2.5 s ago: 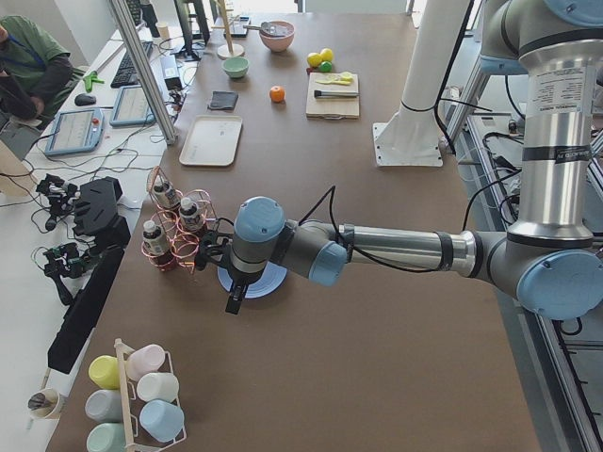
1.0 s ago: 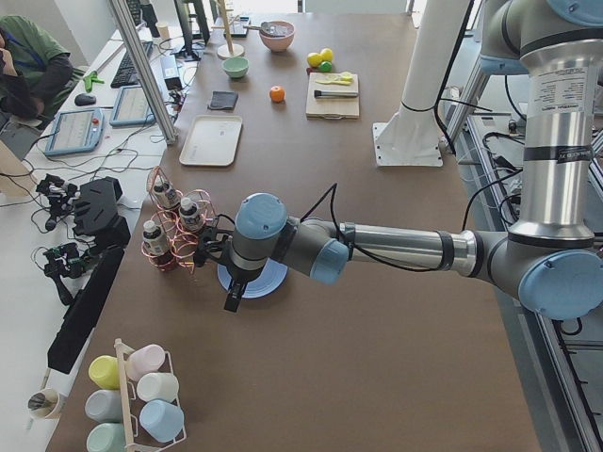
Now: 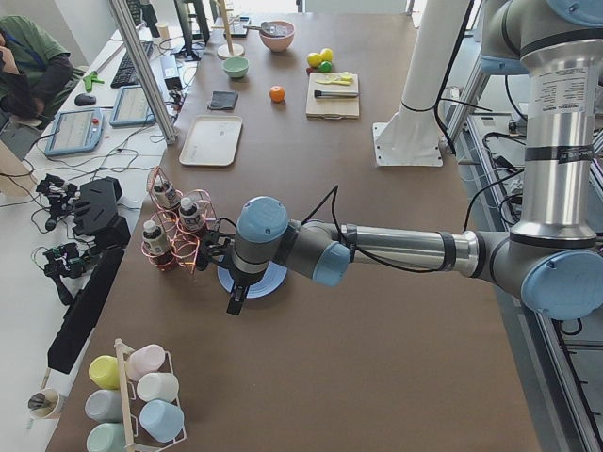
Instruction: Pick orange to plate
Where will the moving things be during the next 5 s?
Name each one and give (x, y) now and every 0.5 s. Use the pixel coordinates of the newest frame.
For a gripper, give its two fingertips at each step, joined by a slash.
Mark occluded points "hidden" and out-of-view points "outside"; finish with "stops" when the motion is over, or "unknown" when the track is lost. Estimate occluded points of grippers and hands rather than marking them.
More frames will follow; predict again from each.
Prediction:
robot's left gripper: (234, 308)/(245, 275) (234, 308)/(245, 275) (234, 308)/(245, 275) (234, 308)/(245, 276) (235, 310)/(246, 277) (234, 310)/(245, 277) (232, 308)/(244, 275) (227, 299)/(240, 268) (218, 290)/(233, 259) (209, 295)/(224, 265) (215, 291)/(231, 264)

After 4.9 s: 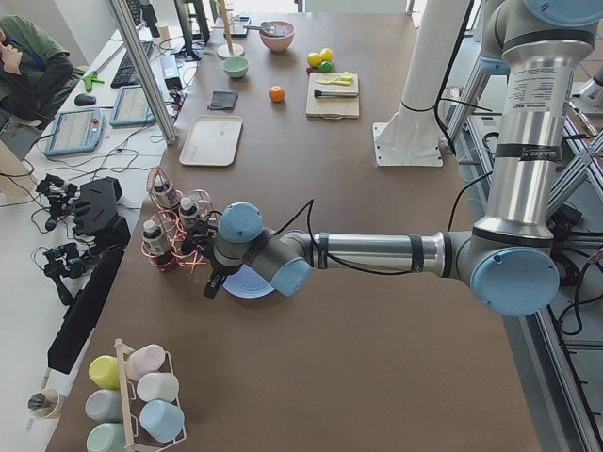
blue plate: (253, 271) (253, 269) (253, 268) (257, 264) (262, 260) (267, 256) (266, 222) (264, 181) (273, 158) (289, 144) (301, 133)
robot's left gripper: (212, 291)/(228, 264) (232, 290)/(244, 264) (240, 300)/(250, 274) (246, 305)/(256, 279) (253, 306)/(261, 281) (256, 291)/(257, 288) (252, 265)/(253, 264) (248, 212)/(248, 210) (273, 159)/(273, 158) (295, 148)/(295, 147) (303, 151)/(303, 150)
robot's right gripper: (296, 7)/outside (295, 6)/outside (294, 6)/outside (294, 6)/(293, 0) (294, 7)/(293, 0) (293, 6)/outside (293, 6)/(293, 0) (286, 9)/(285, 3) (277, 21)/(279, 15) (272, 37)/(275, 30) (273, 46)/(276, 38)

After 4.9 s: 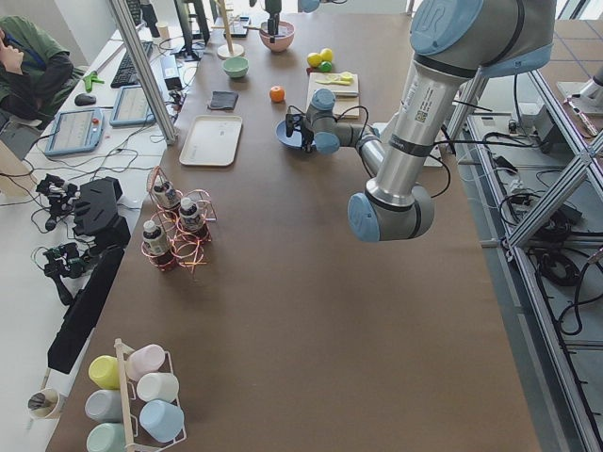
orange: (277, 94) (277, 94) (277, 94) (277, 94) (277, 94) (276, 94) (273, 92) (271, 91) (281, 100) (293, 116) (297, 124)
robot's left gripper: (302, 150)/(302, 149) (299, 154)/(299, 152) (290, 156)/(288, 142) (277, 160)/(278, 141) (266, 163)/(269, 145) (263, 163)/(266, 145) (262, 164)/(264, 145) (249, 168)/(257, 152) (232, 188)/(243, 173) (227, 211)/(237, 194) (227, 220)/(237, 202)
robot's right gripper: (272, 45)/(276, 37) (274, 49)/(277, 41) (277, 59)/(279, 50) (273, 76)/(275, 67) (271, 93)/(274, 84) (274, 98)/(277, 89) (274, 99)/(276, 90) (269, 94)/(271, 87) (276, 103)/(279, 95) (292, 122)/(293, 113) (296, 132)/(297, 122)

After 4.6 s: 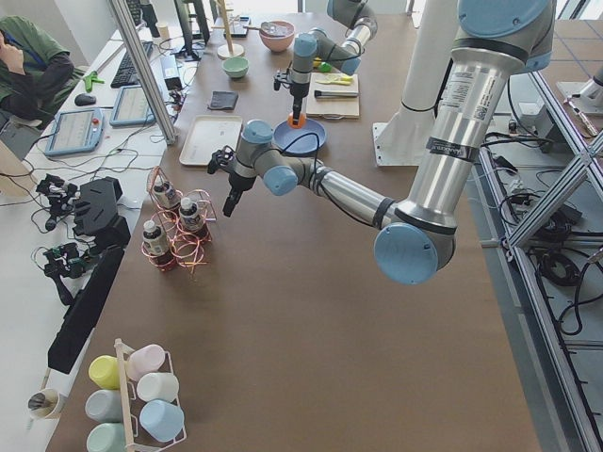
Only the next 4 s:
orange: (297, 121) (297, 126) (298, 131) stops
robot's left gripper: (227, 215)/(237, 198) (227, 222)/(237, 203) (227, 223)/(236, 205) (227, 224)/(237, 205) (220, 241)/(232, 222) (213, 275)/(228, 252) (219, 305)/(235, 278) (238, 324)/(252, 292) (243, 328)/(256, 295)
robot's right gripper: (294, 126)/(295, 116) (296, 134)/(297, 123) (296, 140)/(297, 130) (293, 136)/(295, 123) (286, 95)/(290, 83) (278, 50)/(278, 38) (282, 19)/(280, 10) (290, 17)/(287, 8) (290, 15)/(288, 8)

